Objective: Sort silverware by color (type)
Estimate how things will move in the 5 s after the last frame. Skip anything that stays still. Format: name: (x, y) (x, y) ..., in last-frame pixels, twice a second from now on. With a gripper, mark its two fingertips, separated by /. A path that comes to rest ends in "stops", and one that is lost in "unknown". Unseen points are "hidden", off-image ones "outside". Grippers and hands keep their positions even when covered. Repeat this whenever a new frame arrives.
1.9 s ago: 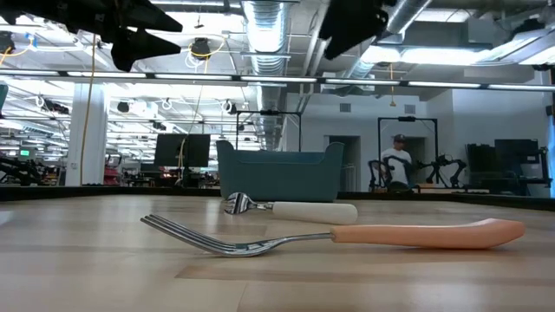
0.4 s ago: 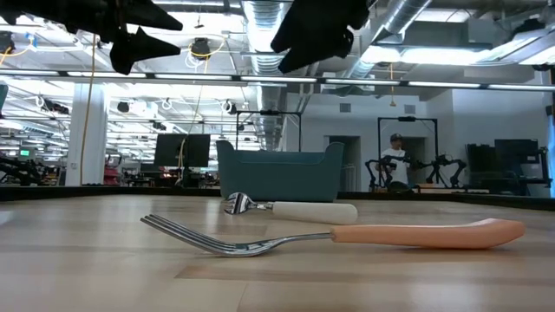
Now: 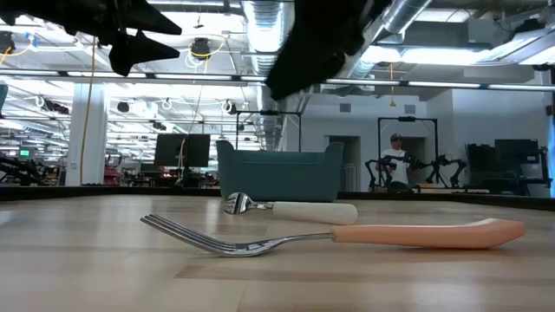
orange-handled fork: (347, 236) (347, 236) (347, 236) (347, 236) (348, 228) (350, 216) (395, 169) (467, 97) (539, 26) hidden hidden
robot's left gripper: (179, 54)/(181, 34) (180, 58)/(183, 37) (179, 58)/(183, 38) (179, 58)/(183, 38) (179, 59)/(183, 38) (179, 59)/(183, 38) (179, 59)/(183, 38) (178, 61)/(182, 40) (177, 64)/(181, 44) stops
robot's right gripper: (271, 87)/(278, 100) (303, 179)/(285, 169) (315, 207)/(287, 192) (324, 261)/(293, 236) (336, 262)/(327, 252) (335, 253)/(330, 248) (312, 135)/(309, 136) (337, 51)/(333, 53) (504, 37)/(490, 40) outside outside

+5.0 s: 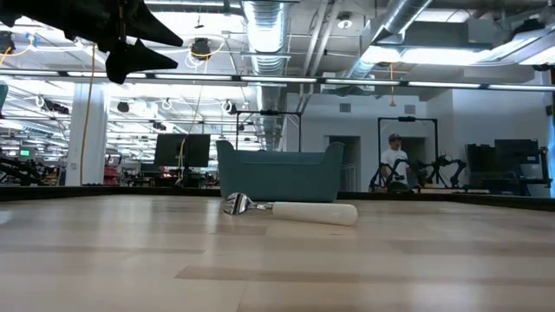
robot's right gripper: outside outside outside outside outside outside outside outside outside outside (304, 90)/(301, 93)

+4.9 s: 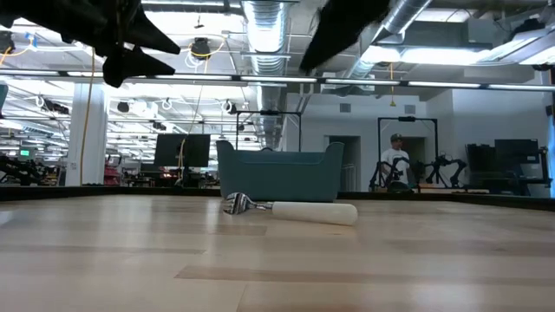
white-handled fork: (293, 210) (293, 210) (293, 210) (299, 209) (306, 208) (286, 177) (238, 98) (189, 19) hidden hidden hidden
robot's left gripper: (174, 71)/(179, 53) (172, 75)/(177, 59) (172, 76)/(177, 59) (172, 77)/(177, 60) (172, 77)/(177, 60) (172, 77)/(177, 59) (173, 74)/(177, 55) (175, 70)/(179, 50) (176, 68)/(180, 48) (178, 63)/(182, 42) (178, 62)/(181, 40)
robot's right gripper: (309, 60)/(305, 69) (290, 173)/(297, 173) (265, 165)/(280, 169) (271, 213)/(287, 210) (285, 230)/(293, 227) (283, 224)/(286, 222) (216, 115)/(220, 117) outside outside outside outside

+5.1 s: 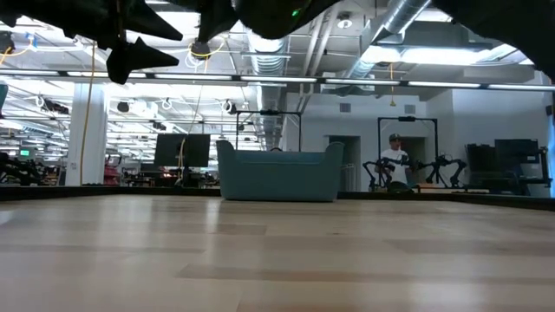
robot's left gripper: (178, 62)/(181, 40) (178, 62)/(181, 41) (178, 61)/(182, 39) (178, 61)/(182, 39) (178, 61)/(182, 39) (178, 61)/(182, 39) (178, 61)/(182, 39) (180, 45)/(182, 19) (156, 10)/outside (126, 16)/outside (125, 23)/outside

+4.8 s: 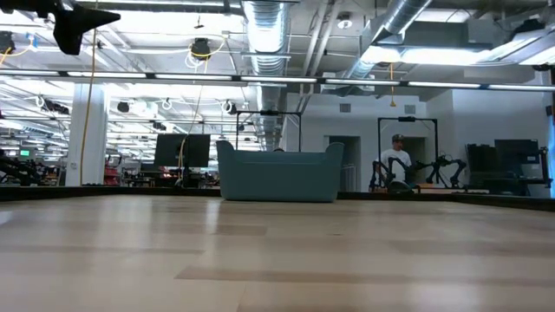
robot's left gripper: (121, 18)/outside (137, 34)/(132, 8) (144, 46)/(133, 17) (133, 44)/(116, 13) (114, 44)/(88, 11) (103, 51)/(68, 18) (90, 52)/(45, 18) (59, 37)/outside (115, 64)/(79, 48) (144, 79)/(128, 68) (144, 88)/(130, 74)
robot's right gripper: outside outside outside/(449, 2) (456, 32)/(444, 44) (456, 63)/(444, 72) (448, 72)/(438, 80) stops

